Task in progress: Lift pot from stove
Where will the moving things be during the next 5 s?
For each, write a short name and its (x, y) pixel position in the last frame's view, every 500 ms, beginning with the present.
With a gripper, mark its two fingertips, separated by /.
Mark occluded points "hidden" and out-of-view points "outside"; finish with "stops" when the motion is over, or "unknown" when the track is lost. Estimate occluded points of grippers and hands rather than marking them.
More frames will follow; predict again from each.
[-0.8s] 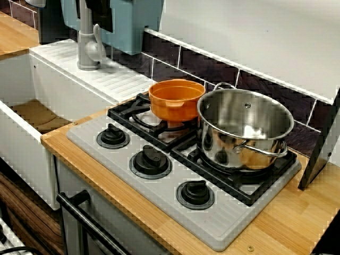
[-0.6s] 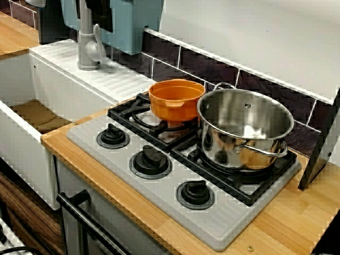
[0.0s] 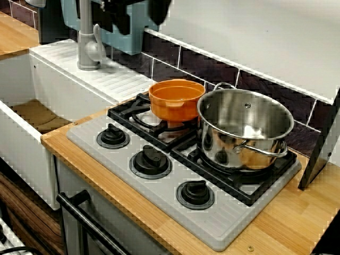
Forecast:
orange pot: (177, 101) (177, 101) (177, 101) (177, 101) (177, 101) (177, 101) (175, 99) (172, 96) (169, 66) (169, 35) (171, 15)
black robot gripper: (125, 35)/(158, 24) (143, 39)/(180, 33) (139, 59)/(174, 54) (138, 76)/(171, 72) (133, 87)/(166, 84) (128, 98)/(161, 95) (132, 99)/(156, 97) (139, 98)/(149, 96) (136, 68)/(144, 67) (133, 37)/(142, 35) outside

